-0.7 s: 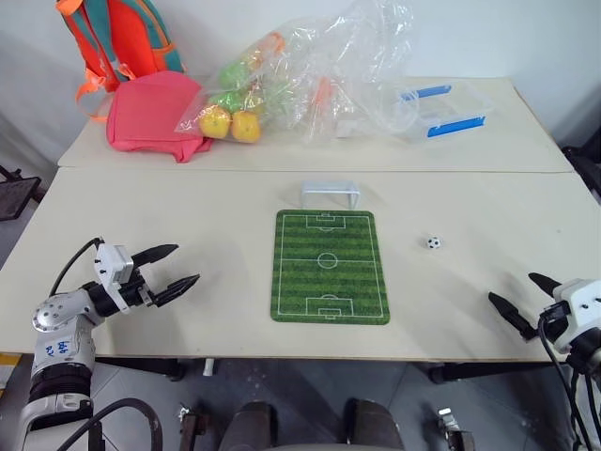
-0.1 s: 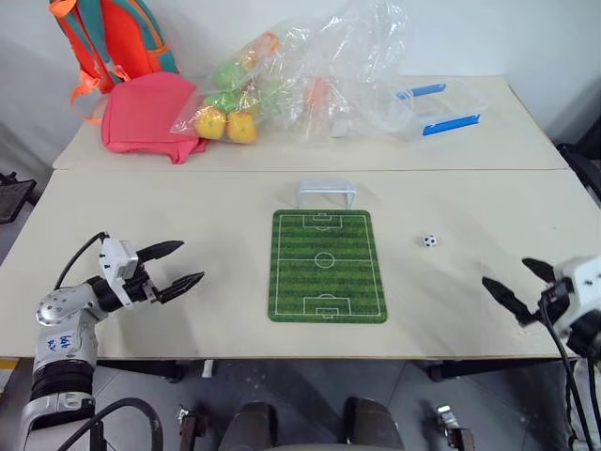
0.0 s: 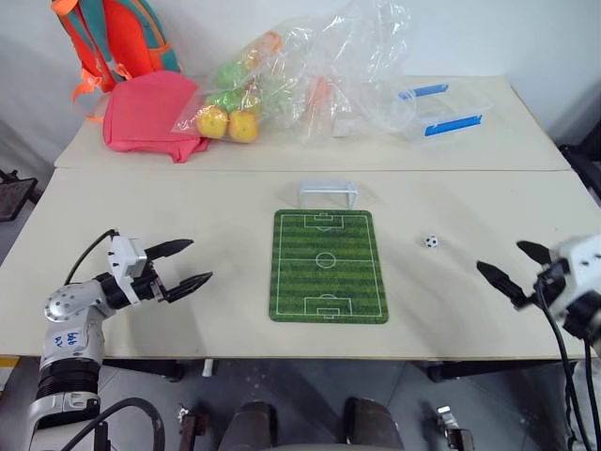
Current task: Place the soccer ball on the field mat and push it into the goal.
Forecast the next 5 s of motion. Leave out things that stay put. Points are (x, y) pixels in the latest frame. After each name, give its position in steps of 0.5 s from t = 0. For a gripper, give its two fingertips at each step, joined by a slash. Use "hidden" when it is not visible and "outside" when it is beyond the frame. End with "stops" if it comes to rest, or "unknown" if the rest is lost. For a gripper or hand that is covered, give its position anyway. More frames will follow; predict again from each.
small soccer ball: (431, 241) (432, 241) (433, 241) (390, 255) (327, 292) (321, 304) (319, 305) (319, 305) (319, 305) (325, 279) (334, 210)
left gripper: (194, 241)/(213, 273) (206, 245)/(224, 279) (217, 248)/(236, 284) (227, 254)/(241, 293) (232, 270)/(243, 311) (229, 277)/(241, 318) (230, 271)/(242, 312) (232, 267)/(244, 308) (230, 269)/(240, 311) (225, 266)/(233, 311) (229, 251)/(239, 293)
right gripper: (476, 263)/(516, 243) (447, 255)/(473, 239) (417, 246)/(430, 234) (378, 261)/(384, 249) (319, 301)/(319, 286) (313, 313)/(312, 295) (311, 317)/(310, 288) (311, 319)/(310, 294) (311, 325)/(310, 317) (316, 289)/(316, 284) (366, 217)/(367, 213)

